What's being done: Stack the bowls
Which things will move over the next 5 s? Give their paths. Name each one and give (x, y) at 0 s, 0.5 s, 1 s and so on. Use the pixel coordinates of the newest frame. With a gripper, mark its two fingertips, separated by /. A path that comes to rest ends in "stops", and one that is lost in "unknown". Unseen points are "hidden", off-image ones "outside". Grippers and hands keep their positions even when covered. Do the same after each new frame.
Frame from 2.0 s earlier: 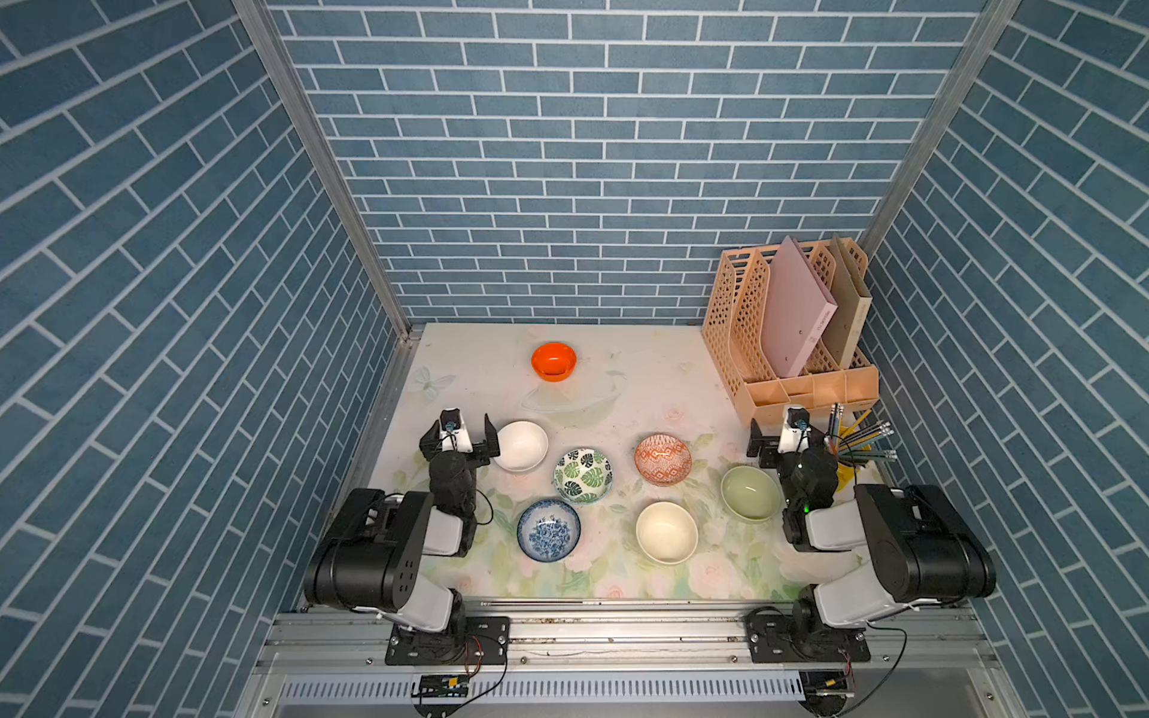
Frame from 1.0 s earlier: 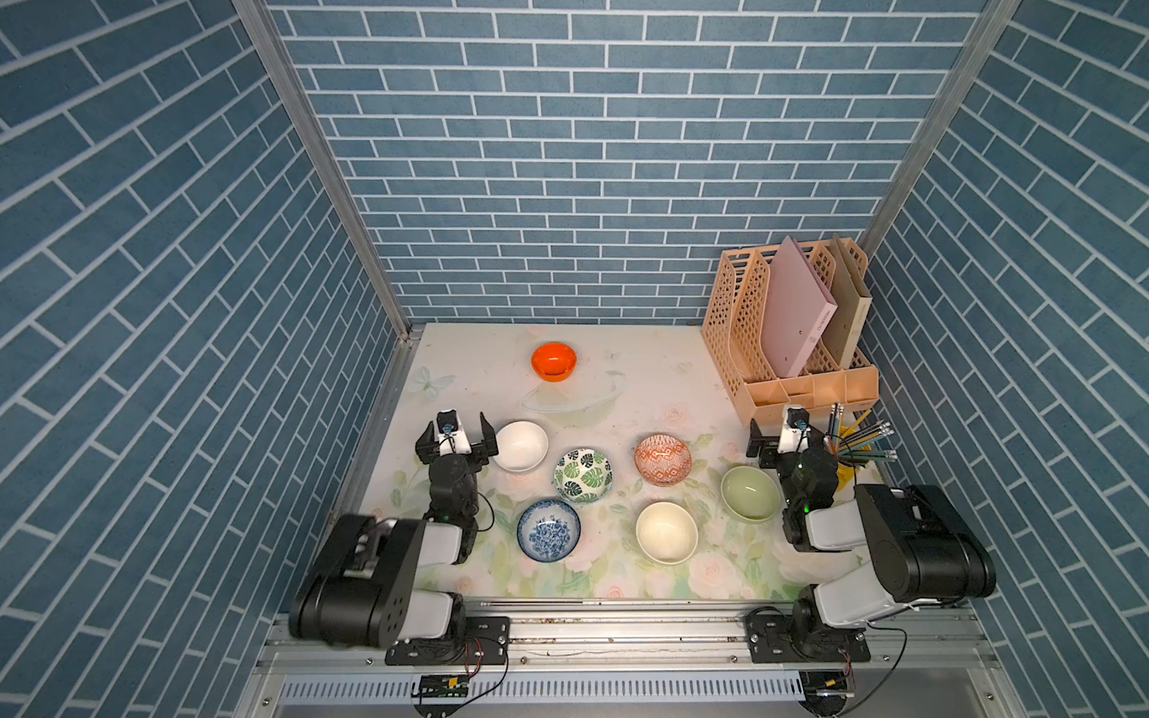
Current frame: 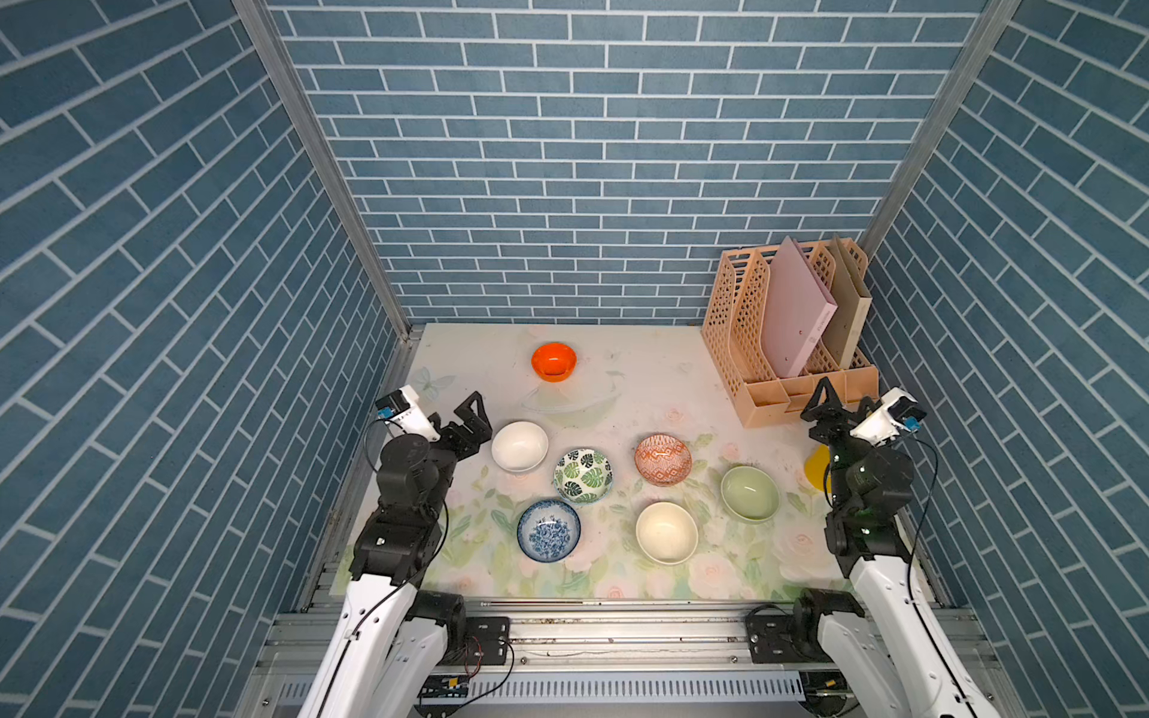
robot's left gripper: (440, 415)/(479, 395) (473, 454)/(507, 436) (472, 471)/(506, 449) (476, 481)/(507, 460) (477, 484)/(509, 466) stops
robot's right gripper: (825, 379)/(864, 398) (717, 399)/(741, 403) (689, 424)/(711, 420) (688, 438)/(707, 434) (685, 451)/(701, 446) (694, 466)/(708, 462) (686, 493)/(700, 488) (684, 520)/(697, 514) stops

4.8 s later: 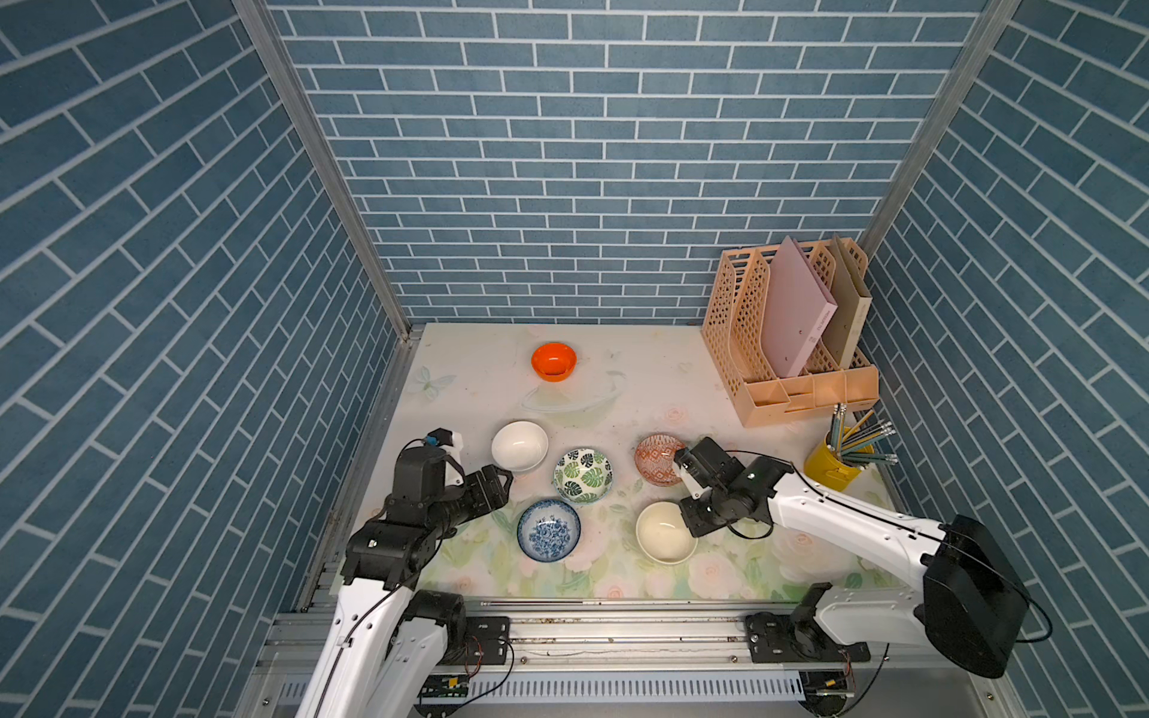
cream bowl: (666, 531) (666, 530) (651, 502) (627, 468) (603, 442) (592, 430) (594, 434) (591, 438) (585, 438) (559, 435) (537, 431)
robot's left gripper: (479, 489)/(512, 476) (474, 483)/(508, 470) (477, 469)/(511, 456) (492, 438)/(523, 426) (536, 438)/(565, 431) (557, 444)/(580, 441) (555, 440)/(573, 437) (562, 438)/(568, 438) (555, 438)/(560, 438) (538, 439)/(542, 438) (506, 437)/(510, 436)
robot's right gripper: (686, 523)/(693, 520) (688, 523)/(691, 522) (677, 503)/(680, 502) (650, 462)/(653, 461) (619, 427)/(623, 425) (613, 417)/(616, 416) (615, 423)/(618, 421) (613, 424)/(616, 423) (606, 424)/(610, 422) (595, 424)/(614, 414) (629, 406)/(645, 400)

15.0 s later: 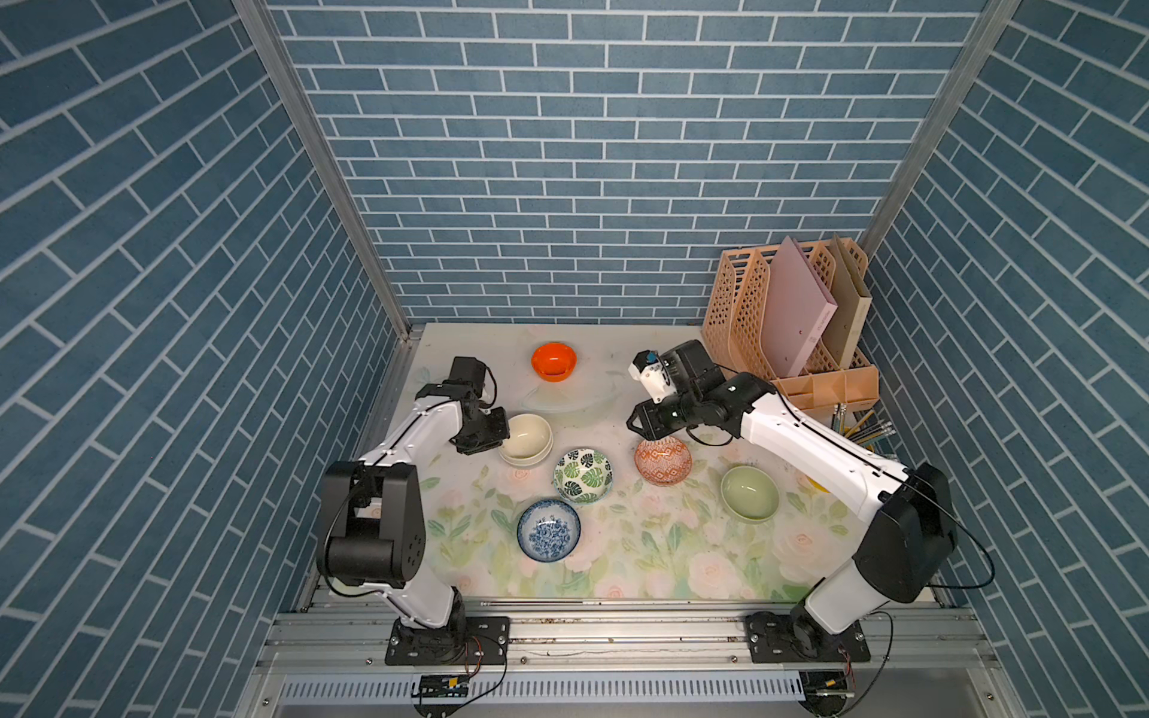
light green bowl: (749, 492) (749, 492) (749, 492) (749, 492) (749, 492) (749, 492) (746, 488) (742, 484) (743, 467) (735, 454) (699, 438)
robot's left gripper: (498, 442)/(501, 441) (496, 442)/(503, 439) (486, 425)/(502, 420) (492, 447)/(510, 441) (501, 450)/(519, 445) (502, 449)/(520, 445) (501, 449)/(519, 445) (500, 449)/(518, 445) (502, 445)/(520, 440) (515, 429)/(534, 425) (552, 428)/(572, 426)
robot's right gripper: (628, 425)/(641, 420) (628, 427)/(642, 420) (645, 420)/(660, 415) (743, 444)/(761, 446) (764, 477)/(778, 482) (770, 486)/(784, 490) (772, 493)/(780, 495) (770, 494)/(773, 494) (772, 475)/(775, 476) (764, 459)/(767, 460) (731, 437)/(733, 437)

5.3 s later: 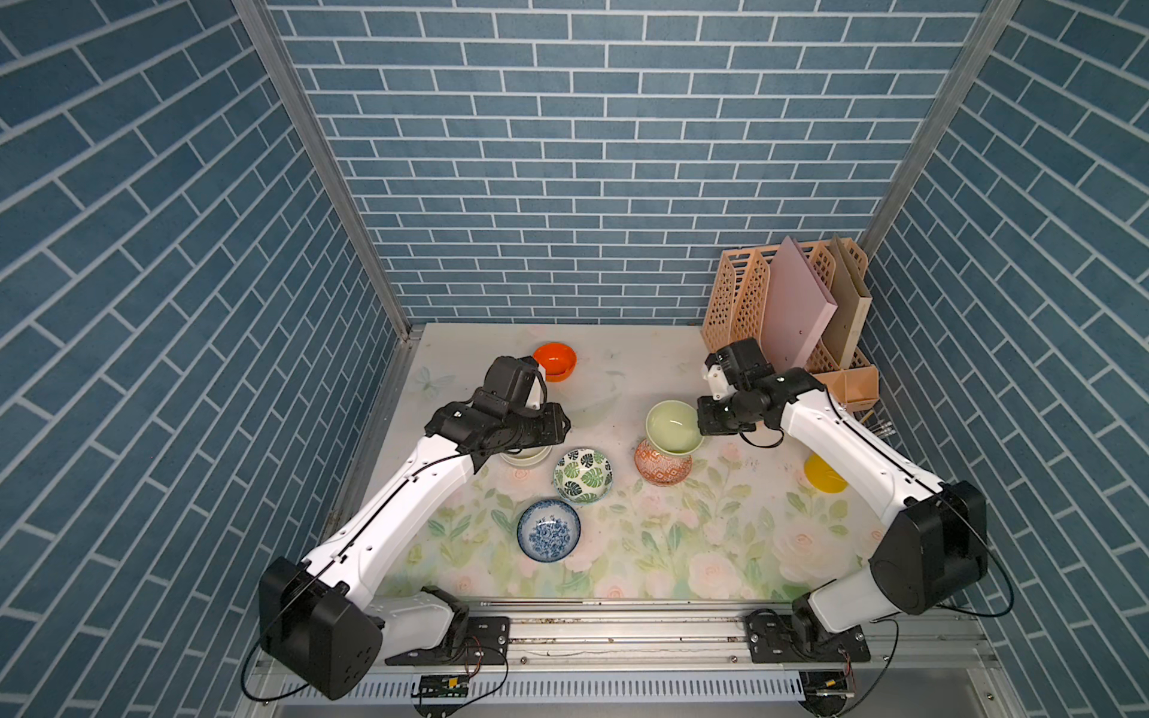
light green bowl: (673, 427) (638, 425) (604, 424) (569, 422) (569, 423) (568, 423) (566, 422) (550, 419) (526, 415) (523, 422) (524, 428)
robot's left gripper: (549, 428)/(570, 424) (541, 425)/(562, 421) (535, 425)/(556, 422) (535, 429)/(552, 427) (538, 429)/(546, 428) (539, 430)/(542, 429) (535, 426)/(538, 426) (519, 420)/(523, 420) (496, 419)/(500, 418) (495, 427)/(497, 426) (494, 434)/(497, 433)
robot's right gripper: (699, 425)/(702, 425) (645, 411)/(648, 410) (610, 411)/(612, 410) (591, 413)/(594, 412) (591, 414)/(593, 413) (592, 413)/(595, 412) (588, 413)/(593, 411) (583, 407)/(596, 403) (601, 400)/(615, 395) (612, 412)/(625, 407) (611, 411)/(624, 407)

